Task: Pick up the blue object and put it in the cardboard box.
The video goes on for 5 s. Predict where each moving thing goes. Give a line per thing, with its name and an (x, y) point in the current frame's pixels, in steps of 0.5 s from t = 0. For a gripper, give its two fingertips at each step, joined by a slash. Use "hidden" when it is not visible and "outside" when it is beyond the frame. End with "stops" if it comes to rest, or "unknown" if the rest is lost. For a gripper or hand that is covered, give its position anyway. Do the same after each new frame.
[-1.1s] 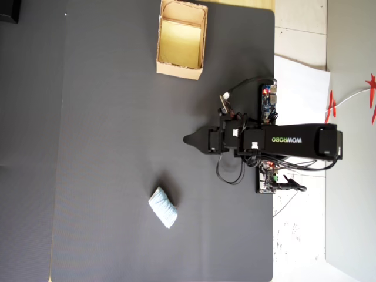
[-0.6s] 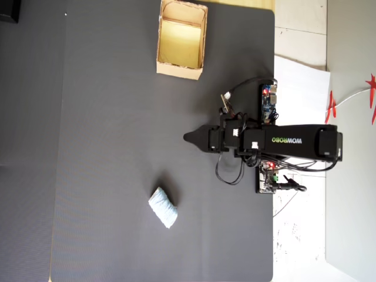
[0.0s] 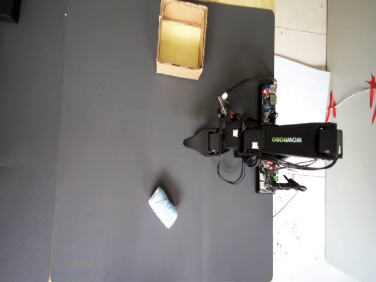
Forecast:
light blue cloth roll: (163, 207) (163, 207) (163, 207) (163, 207) (163, 207) (163, 207) (160, 207) (157, 209) (158, 173) (169, 112) (184, 44)
black robot gripper: (184, 143)/(187, 143) (184, 143)/(187, 143) (183, 149)/(187, 150) (174, 179)/(178, 177) (165, 210)/(171, 204) (162, 222)/(171, 210) (153, 229)/(164, 211) (154, 220)/(159, 214) (151, 185)/(158, 182) (161, 116)/(166, 120) (175, 39)/(179, 52)

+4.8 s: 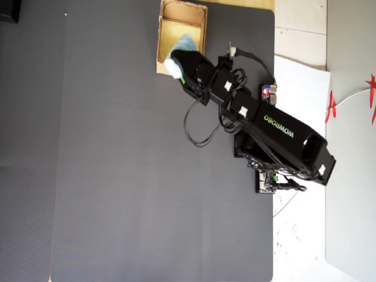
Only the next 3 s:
light blue cloth roll: (180, 56) (190, 26) (188, 26) (186, 26) stops
black robot gripper: (171, 53)/(176, 64) (182, 16)/(184, 33) (179, 59)/(182, 70) (177, 102)/(180, 107) (179, 138)/(183, 139) (184, 139)/(187, 140) (184, 138)/(187, 139)

